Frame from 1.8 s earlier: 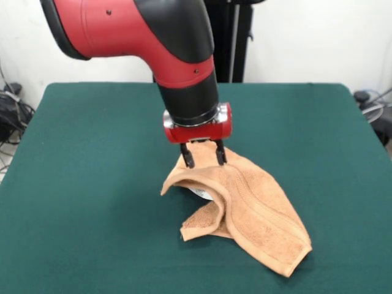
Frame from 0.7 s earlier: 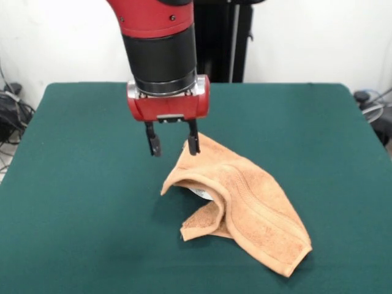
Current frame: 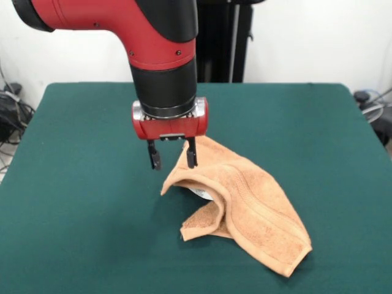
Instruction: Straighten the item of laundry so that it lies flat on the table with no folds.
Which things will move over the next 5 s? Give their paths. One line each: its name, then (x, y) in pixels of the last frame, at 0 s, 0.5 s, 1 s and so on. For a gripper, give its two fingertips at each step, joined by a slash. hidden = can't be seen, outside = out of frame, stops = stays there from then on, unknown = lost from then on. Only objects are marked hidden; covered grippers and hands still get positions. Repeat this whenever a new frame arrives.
gripper: (190, 166)/(164, 169) (185, 169)/(159, 171) (186, 176)/(160, 179) (203, 180)/(177, 183) (222, 183)/(197, 186) (217, 196)/(193, 199) (206, 205)/(200, 206) (203, 206)/(203, 206) (205, 205)/(200, 206) (208, 205)/(184, 208) (208, 207)/(185, 210)

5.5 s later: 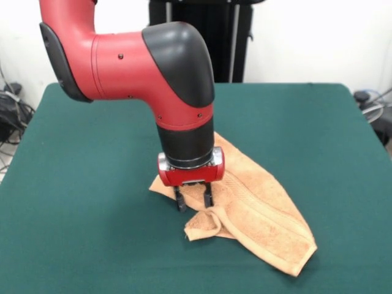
gripper: (208, 207)/(186, 210) (202, 210)/(202, 210) (203, 208)/(203, 208) (208, 198)/(208, 198) (222, 194)/(211, 196) (226, 194)/(203, 198) (225, 194)/(202, 198) (221, 201)/(198, 204) (219, 194)/(197, 197) (210, 198)/(188, 200) (210, 198)/(191, 200)

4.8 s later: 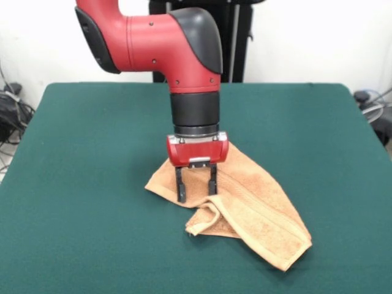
peach towel: (235, 199) (235, 199) (235, 199) (235, 199) (234, 198) (230, 195) (222, 186) (221, 170) (224, 152) (222, 145) (219, 141)
gripper: (210, 198)/(188, 201) (208, 199)/(208, 199) (208, 197)/(208, 197) (208, 197)/(208, 197) (207, 197)/(207, 197) (201, 192)/(201, 192) (190, 185)/(190, 185) (191, 164)/(191, 164) (201, 139)/(201, 139) (205, 123)/(205, 123) (204, 98)/(204, 98)

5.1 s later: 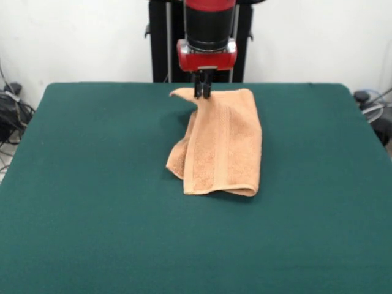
gripper: (204, 98)/(204, 98) (205, 96)/(205, 96) (224, 83)/(224, 83) (248, 70)/(248, 70) (240, 88)/(240, 88) (244, 98)/(235, 99) (250, 98)/(231, 100) (245, 100)/(226, 102) (242, 101)/(223, 103) (226, 95)/(208, 96) (223, 88)/(205, 89)

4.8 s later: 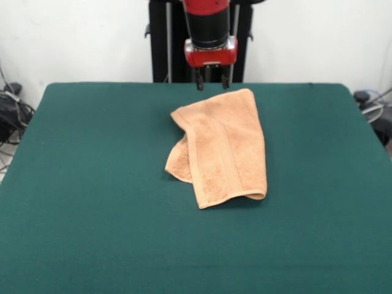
gripper: (224, 89)/(206, 90) (221, 85)/(202, 87) (222, 81)/(203, 82) (222, 90)/(203, 91) (222, 109)/(204, 111) (226, 114)/(208, 117) (225, 114)/(207, 116) (226, 124)/(208, 127) (226, 125)/(208, 128) stops

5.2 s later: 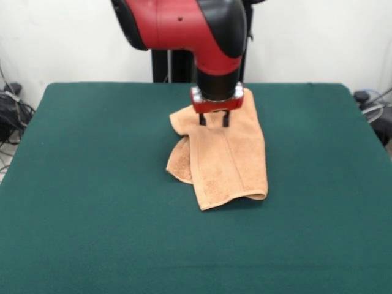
peach towel: (221, 149) (218, 149) (217, 149) (217, 149) (217, 149) (211, 136) (202, 123) (198, 119) (195, 131) (200, 156) (200, 156)
gripper: (225, 127)/(207, 130) (210, 129)/(209, 129) (210, 129)/(209, 129) (211, 128)/(209, 128) (212, 124)/(211, 124) (214, 94)/(212, 94) (214, 79)/(212, 79) (212, 73)/(210, 73) (207, 81)/(205, 81) (229, 83)/(207, 85) (231, 83)/(209, 85)

